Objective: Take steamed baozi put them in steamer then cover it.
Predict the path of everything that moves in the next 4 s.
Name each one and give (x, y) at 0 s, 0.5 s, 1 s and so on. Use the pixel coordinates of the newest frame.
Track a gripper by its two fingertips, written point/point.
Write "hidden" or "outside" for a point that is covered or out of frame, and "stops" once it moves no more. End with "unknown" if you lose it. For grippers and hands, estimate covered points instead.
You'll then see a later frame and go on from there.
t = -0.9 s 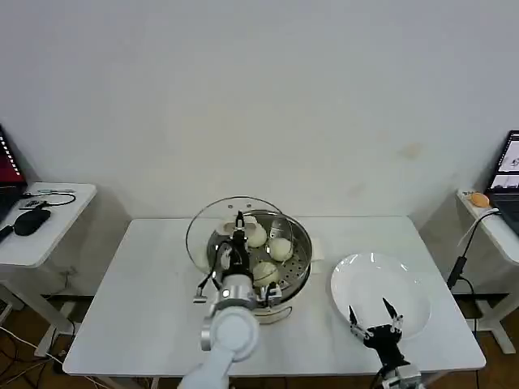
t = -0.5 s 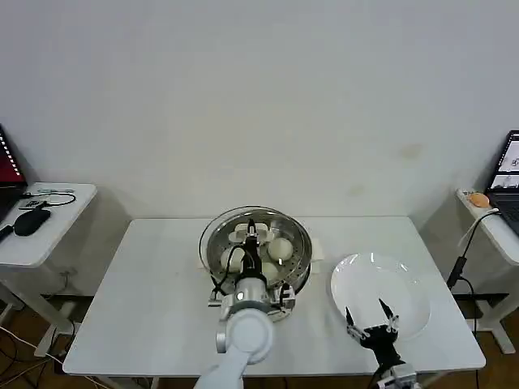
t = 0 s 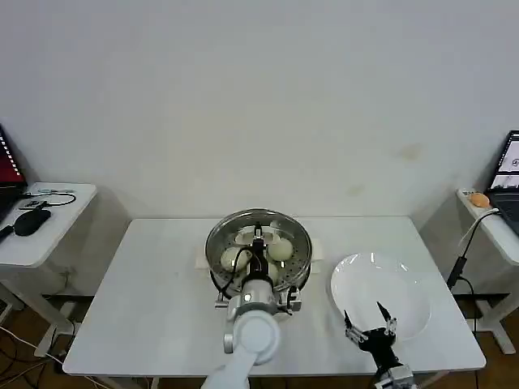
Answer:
robot's left gripper: (264, 224)/(264, 224) (267, 226)/(267, 226) (268, 226)/(268, 226) (269, 216)/(270, 237) (263, 219)/(265, 240) (238, 226)/(252, 247) (154, 251)/(189, 261) (113, 292)/(150, 294) (109, 304)/(146, 304)
robot's right gripper: (347, 305)/(375, 298) (346, 309)/(373, 301) (344, 310)/(371, 302) (342, 312)/(370, 304) (344, 315)/(371, 307) (357, 310)/(385, 303) (363, 307)/(393, 301) (356, 314)/(385, 307) (350, 318)/(379, 310)

